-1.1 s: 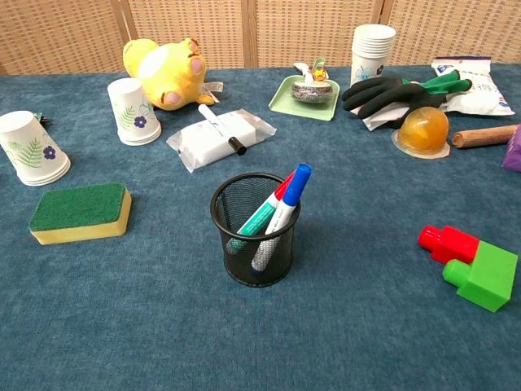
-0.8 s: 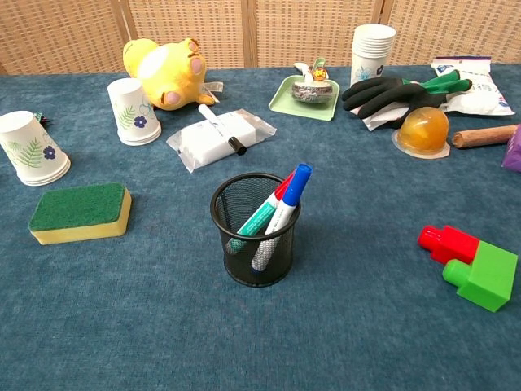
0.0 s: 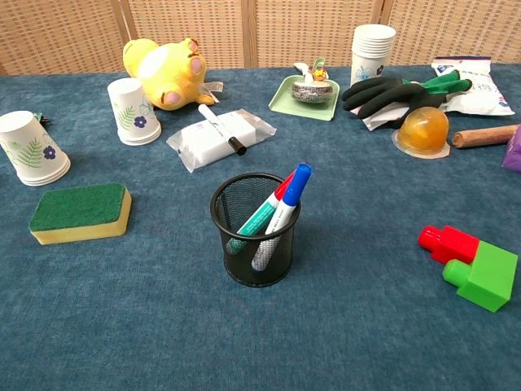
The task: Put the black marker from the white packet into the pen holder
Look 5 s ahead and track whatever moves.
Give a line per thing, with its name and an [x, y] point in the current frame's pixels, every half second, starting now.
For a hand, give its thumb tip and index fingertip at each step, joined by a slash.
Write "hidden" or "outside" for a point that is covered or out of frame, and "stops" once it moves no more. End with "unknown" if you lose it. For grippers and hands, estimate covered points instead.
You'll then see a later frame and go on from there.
black-capped white marker: [222, 129] [222, 129] [222, 129] [222, 129] [222, 129] [222, 129] [222, 129] [226, 130] [232, 132] [232, 117] [213, 73]
five-fingered robot hand: outside [54, 52]/[85, 15] [142, 78]/[176, 43] [179, 103]/[210, 72] [189, 121]/[217, 95] [199, 129]/[229, 105] [209, 132]/[238, 109] [215, 135]/[238, 116] [222, 136]/[234, 122] [222, 122]/[232, 109] [206, 81]/[218, 66]

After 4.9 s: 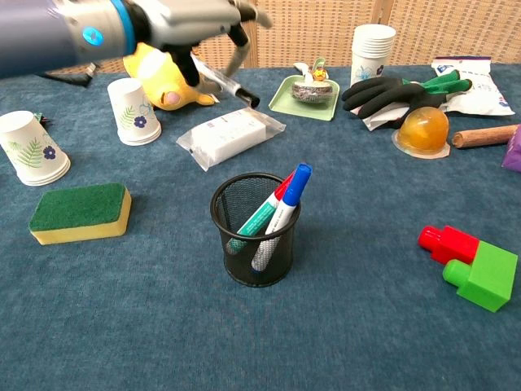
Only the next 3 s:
black-capped white marker: [223, 80] [173, 45] [191, 72] [255, 128] [266, 158] [267, 199] [268, 207]
five-fingered robot hand: [217, 88]/[227, 73] [166, 52]/[181, 37] [181, 62]/[200, 51] [245, 106]/[265, 99] [254, 127]/[282, 120] [242, 89]/[318, 78] [79, 28]/[127, 14]

